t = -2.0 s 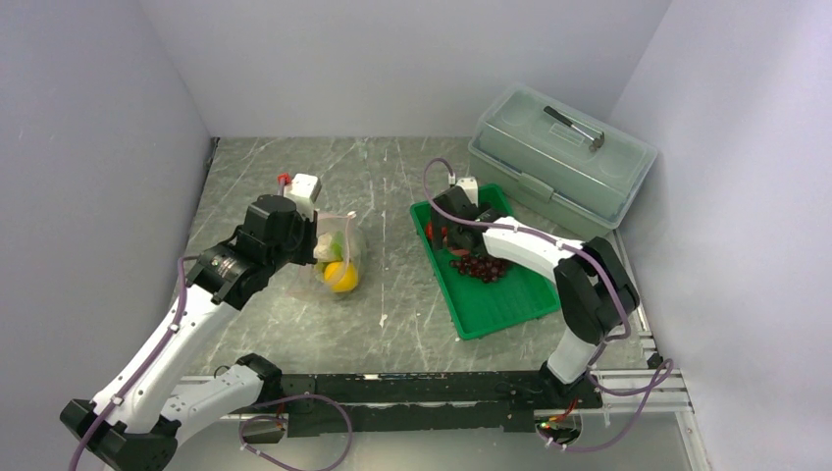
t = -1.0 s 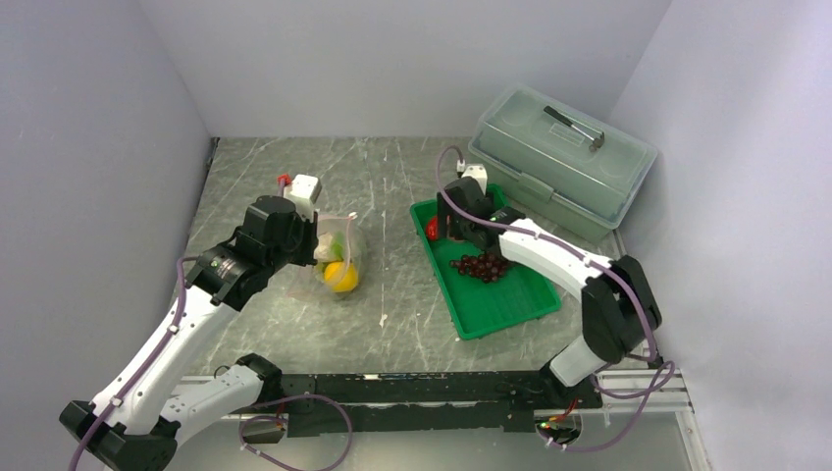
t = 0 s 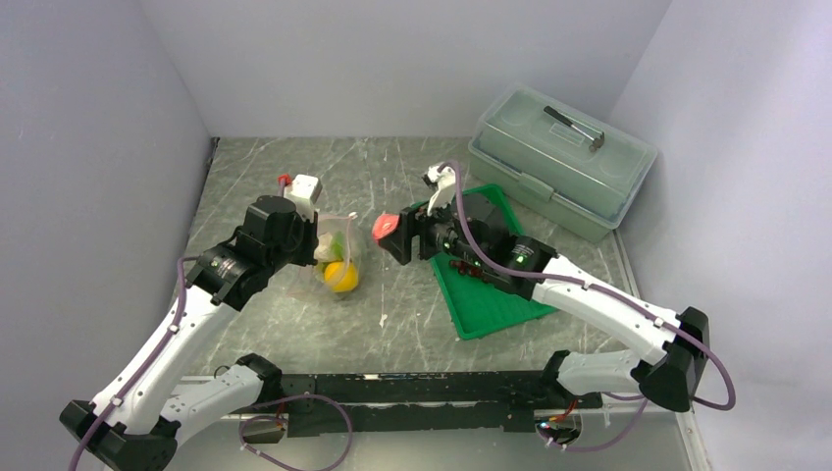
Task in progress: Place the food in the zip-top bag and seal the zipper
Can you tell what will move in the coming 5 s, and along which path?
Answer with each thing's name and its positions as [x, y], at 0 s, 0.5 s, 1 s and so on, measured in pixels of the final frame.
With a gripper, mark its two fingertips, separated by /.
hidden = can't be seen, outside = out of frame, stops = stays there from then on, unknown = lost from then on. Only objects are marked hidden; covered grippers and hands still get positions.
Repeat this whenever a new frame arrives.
pink peach: [387, 230] [358, 243] [338, 250] [330, 251] [328, 253] [330, 252] [329, 265] [327, 271] stops
robot's left gripper: [317, 241]/[317, 241] [317, 241]/[317, 241] [317, 241]/[317, 241] [312, 241]/[312, 241] [310, 242]/[310, 242] [318, 242]/[318, 242] [323, 242]/[323, 242] [323, 242]/[323, 242] [323, 242]/[323, 242] [323, 242]/[323, 242] [315, 217]/[315, 217]
robot's right gripper: [382, 240]/[407, 227] [349, 260]/[370, 242] [332, 264]/[352, 245] [324, 265]/[345, 245] [322, 271]/[343, 251] [325, 268]/[347, 250] [328, 282]/[352, 264] [322, 283]/[347, 264] [321, 280]/[352, 258] [335, 274]/[366, 252] [356, 270]/[387, 249]

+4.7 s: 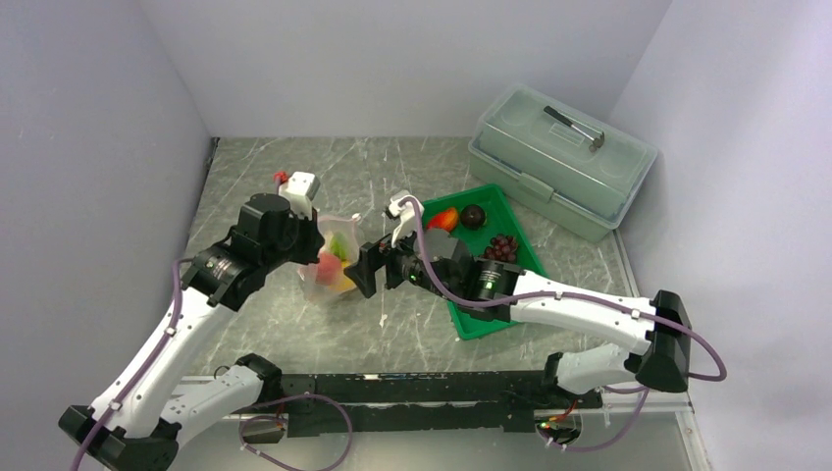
clear zip-top bag: [331, 258] [329, 261] [328, 262] [329, 254] [331, 246] [333, 238] [332, 237] [327, 243] stops
yellow lemon: [343, 276] [345, 286] [345, 292] [345, 281] [345, 270] [346, 259] [344, 258] [342, 265] stops
robot's left gripper: [323, 239]/[323, 239] [309, 214]/[309, 214] [318, 225]/[318, 225] [318, 263]/[318, 263] [310, 189]/[310, 189] [322, 261]/[322, 261] [311, 215]/[311, 215] [313, 221]/[313, 221] stops
robot's right gripper: [345, 270]/[377, 248] [369, 271]/[401, 251] [388, 271]/[423, 254] [399, 269]/[435, 253] [401, 268]/[438, 252] [405, 270]/[441, 254] [407, 270]/[444, 255] [429, 251]/[469, 241] [447, 230]/[486, 225] [457, 211]/[495, 210] [462, 206]/[496, 207]

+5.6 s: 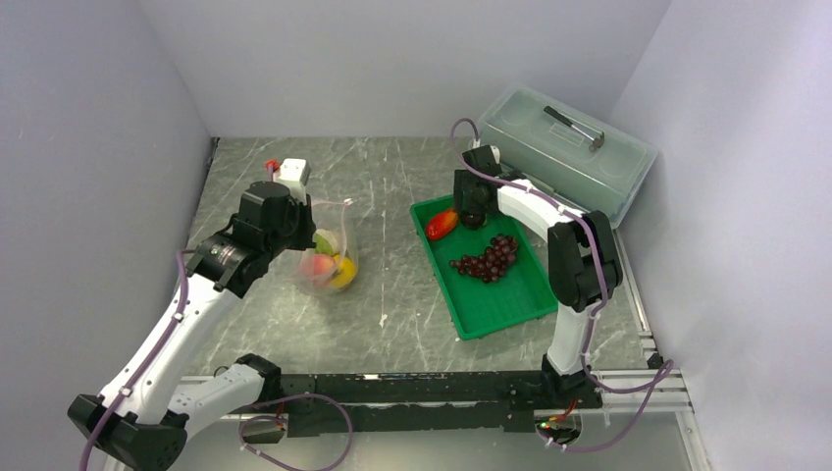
dark purple round fruit: [473, 216] [471, 217] [471, 217] [471, 217] [471, 217] [471, 217] [473, 216] [476, 212] [447, 201] [410, 204] [362, 226]
robot's right gripper: [461, 209]/[488, 211] [463, 210]/[484, 212] [465, 210]/[482, 211] [478, 206]/[482, 206] [467, 209]/[493, 211] [462, 219]/[490, 221] [466, 220]/[484, 221] [469, 214]/[487, 216] [447, 200]/[467, 199] [405, 215]/[423, 208] [360, 236]/[377, 223]

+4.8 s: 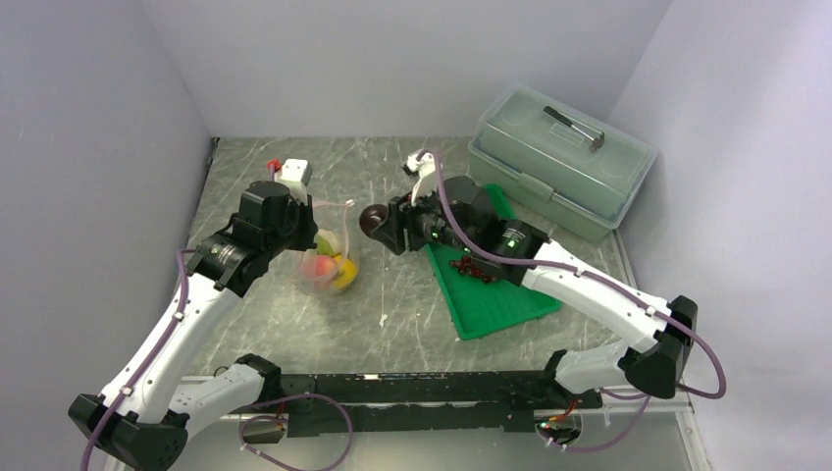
dark purple round fruit: [376, 221] [340, 236] [329, 243] stops
robot's right gripper: [374, 232]/[391, 221] [341, 247]/[357, 234] [330, 257]/[346, 243] [326, 249]/[347, 235] [326, 241]/[356, 224] [367, 222]/[401, 207] [430, 215]/[467, 209] [438, 226]/[473, 230] [433, 228]/[465, 239] [436, 217]/[463, 233] [434, 219]/[455, 234]

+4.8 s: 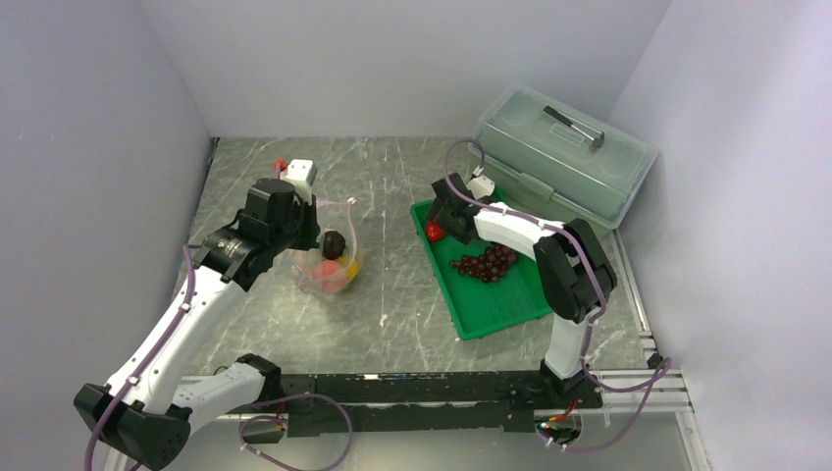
red-orange mango: [442, 224] [445, 224] [451, 223] [447, 217] [427, 207] [384, 223] [345, 230] [335, 233] [333, 241] [333, 245] [330, 251]
robot's right gripper: [434, 218]/[456, 233] [438, 222]/[452, 232] [446, 219]/[460, 228] [442, 215]/[458, 222] [421, 213]/[439, 215] [375, 234]/[392, 231] [342, 239]/[358, 235] [329, 241]/[345, 241] [327, 246]/[344, 248] [320, 246]/[347, 248] [330, 235]/[357, 237]

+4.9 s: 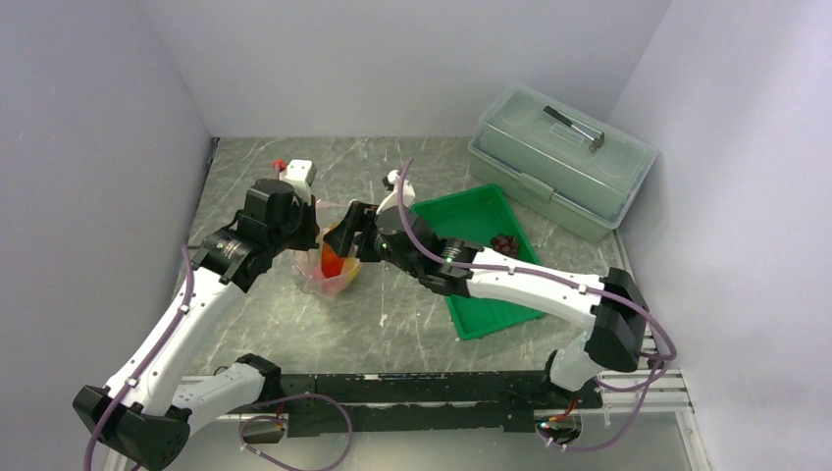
pink peach: [330, 277] [328, 271] [338, 289] [338, 260] [330, 266] [331, 269] stops
dark purple round fruit: hidden [330, 235] [360, 259] [353, 235] [344, 240] [345, 242] stops
red-orange mango: [331, 252] [324, 242] [332, 260] [329, 233] [321, 242] [322, 244] stops
bunch of dark red grapes: [487, 260] [487, 260] [487, 260] hidden [487, 260] [487, 260] [487, 260] [487, 261] [484, 261] [484, 253] [484, 237]
green and white vegetable: hidden [318, 237] [333, 245] [327, 222] [323, 230] [325, 232] stops
robot's left gripper: [318, 229]/[318, 229] [309, 205]/[309, 205] [310, 234]/[310, 234] [318, 201]/[318, 201] [312, 209]/[312, 209] [320, 211]/[320, 211] stops
robot's right gripper: [326, 237]/[354, 239] [369, 232]/[396, 234] [399, 243]/[426, 245] [420, 242]/[450, 245] [451, 241]/[486, 246] [475, 249]/[511, 263] [481, 255]/[513, 273] [478, 253]/[508, 272] [479, 257]/[495, 266] [485, 254]/[488, 256] [485, 233]/[490, 236]

